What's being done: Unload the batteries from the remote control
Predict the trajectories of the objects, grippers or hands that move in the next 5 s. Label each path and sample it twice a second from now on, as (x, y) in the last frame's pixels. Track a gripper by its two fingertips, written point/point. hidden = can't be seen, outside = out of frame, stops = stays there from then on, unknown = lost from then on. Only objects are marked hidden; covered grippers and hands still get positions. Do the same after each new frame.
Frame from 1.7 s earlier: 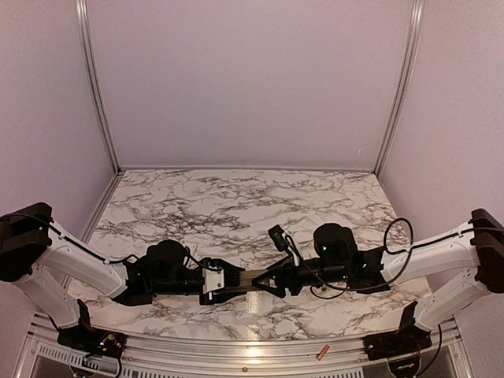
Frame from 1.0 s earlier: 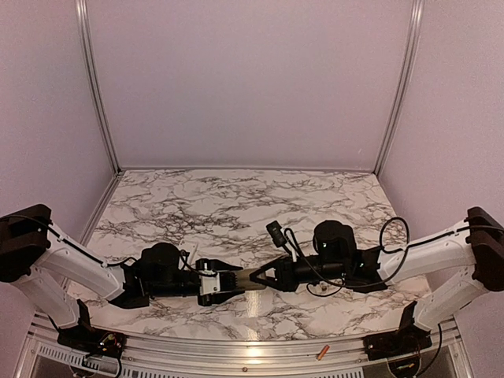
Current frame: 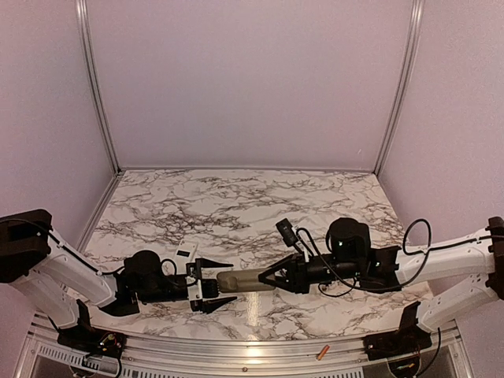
gray remote control: (246, 280) (243, 282) (243, 279) (245, 271) (246, 268) (247, 268) (246, 269) (245, 269) stops
gray battery cover: (256, 280) (253, 281) (254, 278) (255, 270) (256, 268) (257, 268) (256, 269) (254, 269) stops
robot's left gripper: (232, 266)/(236, 297) (234, 270)/(237, 299) (233, 272)/(237, 293) (234, 263)/(240, 283) (237, 262)/(242, 281) (238, 262)/(243, 281) (236, 264)/(242, 283) (234, 265)/(239, 284) stops
robot's right gripper: (260, 277)/(261, 275) (257, 276)/(258, 275) (255, 278)/(257, 276) (262, 264)/(274, 257) (263, 269)/(280, 259) (258, 270)/(272, 261) (254, 269)/(268, 262) (249, 271)/(263, 264) (249, 268)/(264, 262) (245, 269)/(260, 265) (246, 270)/(259, 266)

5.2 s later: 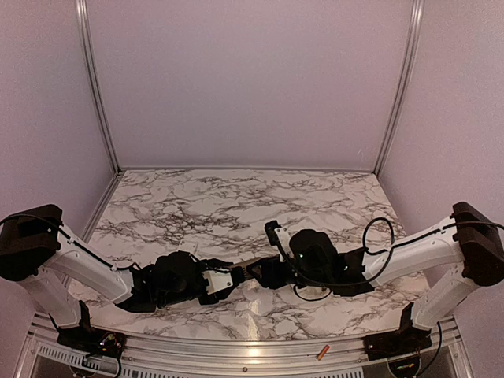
gray remote control: (242, 271) (241, 272) (240, 273) (239, 272) (244, 270) (247, 270) (250, 271) (252, 281) (254, 298) (254, 310) (255, 314)
gray battery cover: (251, 271) (252, 271) (252, 272) (261, 278) (315, 312) (356, 311) (383, 309) stops
robot's left gripper: (232, 265)/(237, 283) (233, 266)/(239, 284) (232, 268)/(237, 286) (229, 267)/(234, 285) (234, 264)/(240, 283) (234, 264)/(240, 283) (236, 265)/(241, 284) (242, 275)/(247, 294) (244, 291)/(247, 310) (247, 303)/(248, 321) (248, 308)/(249, 325)
robot's right gripper: (247, 270)/(259, 267) (251, 270)/(261, 267) (250, 273)/(259, 269) (249, 270)/(256, 267) (245, 274)/(251, 269) (246, 274)/(252, 270) (263, 262)/(272, 257) (294, 263)/(310, 258) (306, 268)/(327, 262) (312, 277)/(330, 272) (315, 284)/(324, 281)

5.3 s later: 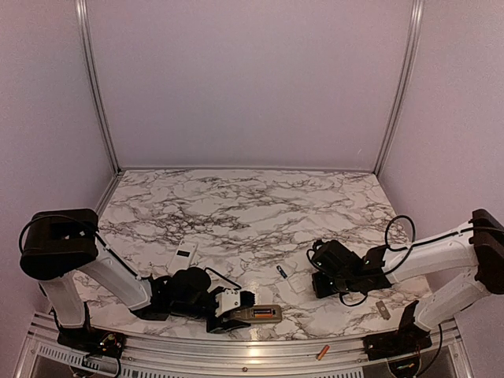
thin clear-handled screwdriver: (317, 273) (313, 266) (304, 259) (276, 251) (262, 250) (257, 250) (254, 251) (251, 249) (242, 244) (230, 236) (221, 237)
robot's left gripper: (247, 306)/(248, 326) (235, 278)/(246, 312) (228, 228)/(246, 257) (238, 228)/(244, 243) (242, 235)/(247, 240) (239, 238)/(244, 239) (244, 240)/(244, 240) (244, 236)/(244, 236) (237, 231)/(237, 231) (225, 227)/(225, 227) (220, 231)/(220, 231)
robot's right gripper: (317, 282)/(319, 281) (317, 272)/(319, 271) (305, 261)/(307, 260) (290, 263)/(292, 261) (278, 268)/(280, 266) (275, 266)/(277, 263) (271, 266)/(272, 264) (264, 270)/(275, 256) (262, 256)/(290, 234) (254, 250)/(271, 233) (241, 252)/(250, 237)

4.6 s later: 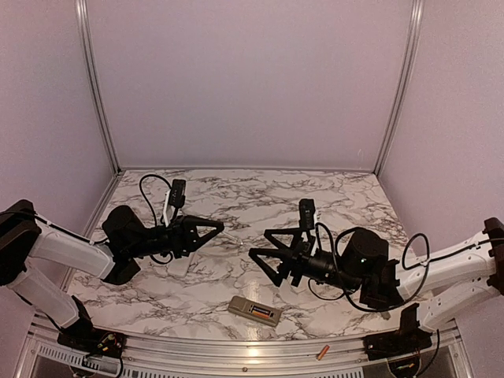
thin clear-handled screwdriver: (226, 234) (219, 238) (209, 240) (205, 239) (202, 237) (200, 236) (200, 236) (228, 228) (266, 229) (291, 230) (298, 241)
robot's left gripper: (222, 226)/(222, 226) (219, 233)/(219, 233) (205, 231)/(205, 231) (199, 230)/(199, 230) (197, 228)/(197, 228) (195, 228)/(195, 228) (195, 228)/(195, 228) (189, 210)/(190, 228) (177, 202)/(197, 218) (178, 209)/(199, 229) (195, 241)/(209, 267)
robot's right gripper: (250, 251)/(265, 233) (239, 248)/(247, 234) (232, 247)/(238, 234) (216, 250)/(218, 241) (213, 248)/(214, 242) (213, 246)/(214, 242) (213, 243)/(214, 241) (237, 233)/(238, 231) (271, 233)/(273, 231) (297, 233)/(299, 232) (302, 243)/(304, 241)

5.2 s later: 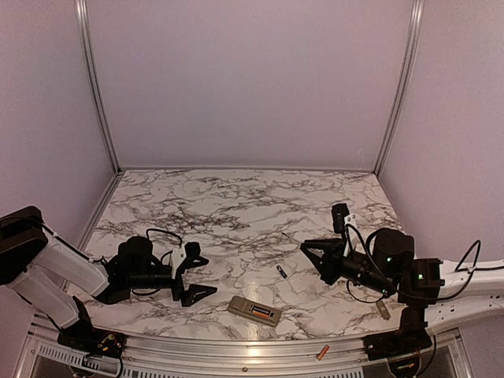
gray remote control: (254, 311) (254, 311) (254, 311) (255, 311) (255, 310) (256, 309) (254, 308) (252, 306) (246, 286) (244, 275) (244, 274)
thin clear-handled screwdriver: (299, 244) (300, 246) (300, 247) (299, 247) (299, 247) (300, 247) (300, 247) (300, 247) (297, 253) (290, 266) (284, 271)
robot's left gripper: (207, 262)/(216, 290) (237, 286)/(233, 315) (249, 297)/(242, 321) (253, 304)/(247, 320) (252, 302)/(249, 318) (254, 293)/(251, 320) (256, 300)/(253, 317) (251, 299)/(249, 315) (244, 275)/(246, 293) (242, 267)/(245, 285) (242, 265)/(245, 283)
robot's right gripper: (302, 245)/(305, 244) (302, 249)/(305, 248) (302, 248)/(304, 246) (300, 250)/(302, 248) (300, 250)/(302, 248) (301, 248)/(303, 247) (301, 248)/(303, 247) (301, 250)/(304, 248) (299, 253)/(302, 251) (288, 266)/(290, 264) (282, 272)/(285, 271)

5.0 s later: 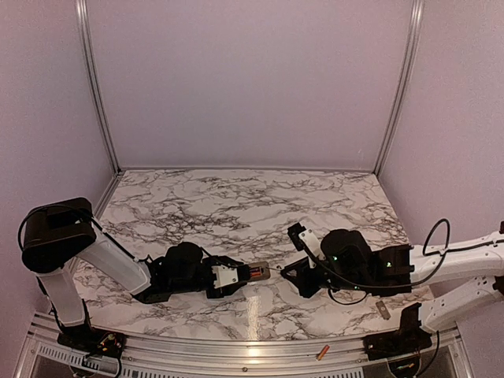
thin clear-handled screwdriver: (284, 271) (279, 270) (277, 270) (276, 272) (275, 275) stops
robot's right gripper: (282, 272)/(285, 271) (275, 269)/(278, 268) (274, 271)/(276, 270) (274, 274)/(276, 272) (272, 277)/(275, 275) (270, 273)/(273, 272) (271, 277)/(274, 276) stops

